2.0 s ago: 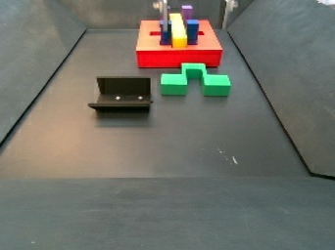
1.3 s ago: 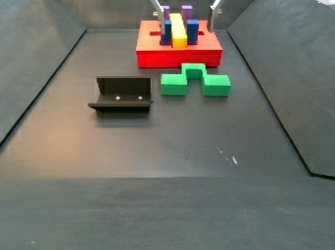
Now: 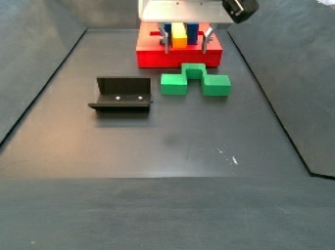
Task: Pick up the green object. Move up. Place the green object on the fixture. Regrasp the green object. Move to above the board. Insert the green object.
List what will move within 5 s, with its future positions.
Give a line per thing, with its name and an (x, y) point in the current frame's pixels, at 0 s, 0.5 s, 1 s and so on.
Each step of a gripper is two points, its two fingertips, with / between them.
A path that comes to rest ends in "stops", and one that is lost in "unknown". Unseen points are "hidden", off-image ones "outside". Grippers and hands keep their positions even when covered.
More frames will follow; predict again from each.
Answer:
green arch-shaped block: (195, 81) (195, 81) (195, 81) (195, 81) (195, 81) (197, 81) (200, 80) (200, 81) (199, 79) (200, 68) (193, 62)
gripper: (166, 50)/(200, 51) (171, 57)/(204, 58) (174, 62)/(206, 63) (175, 66)/(206, 67) (176, 69)/(206, 70) (182, 70)/(201, 71) (187, 70)/(201, 70) (188, 70)/(202, 70) (188, 70)/(201, 71) (189, 53)/(204, 54) (182, 51)/(197, 52)

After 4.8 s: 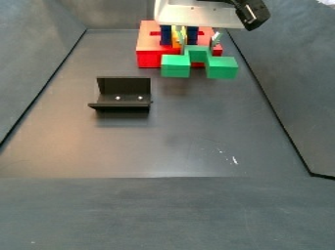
green arch-shaped block: (199, 63) (183, 61) (167, 60) (151, 60) (139, 60) (130, 60) (122, 65) (117, 71) (114, 77) (118, 82) (121, 83)
gripper: (186, 52)/(201, 53) (172, 47)/(188, 48) (158, 41)/(175, 43) (147, 40)/(163, 43) (135, 36)/(152, 40) (123, 35)/(141, 38) (112, 40)/(131, 42) (102, 45)/(121, 46) (101, 54)/(120, 54) (107, 61)/(125, 62) (103, 63)/(135, 65)

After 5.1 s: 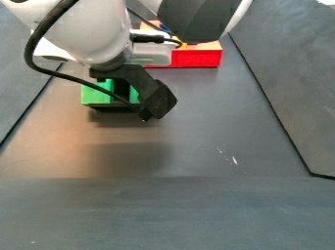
gripper: (99, 63)/(138, 65) (89, 53)/(130, 56) (76, 38)/(119, 41) (75, 33)/(118, 33) (80, 36)/(122, 31) (83, 37)/(125, 30) (85, 41)/(127, 33) (89, 42)/(129, 34) (91, 49)/(130, 43) (94, 52)/(133, 48) (99, 60)/(137, 57)

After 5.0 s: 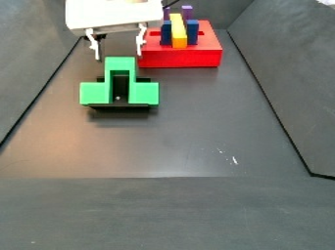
green arch-shaped block: (120, 83) (120, 83) (122, 82) (124, 81) (125, 80) (127, 80) hidden hidden hidden hidden hidden
gripper: (99, 60)/(137, 57) (102, 70)/(140, 67) (104, 76)/(141, 72) (115, 73)/(131, 72) (117, 71)/(133, 69) (118, 72)/(134, 70) (109, 38)/(128, 36) outside outside outside outside

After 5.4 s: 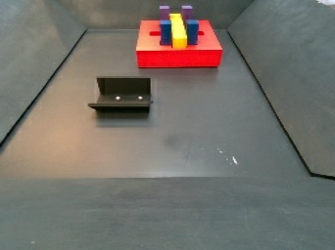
green arch-shaped block: hidden hidden hidden (177, 6) (179, 9) (180, 11) (179, 11) (179, 11) (179, 15) (178, 17) (177, 18)
gripper: outside outside outside outside outside outside outside/(185, 0) outside/(184, 1) (172, 3)/(185, 4) (171, 7)/(184, 7) (170, 7)/(183, 8)

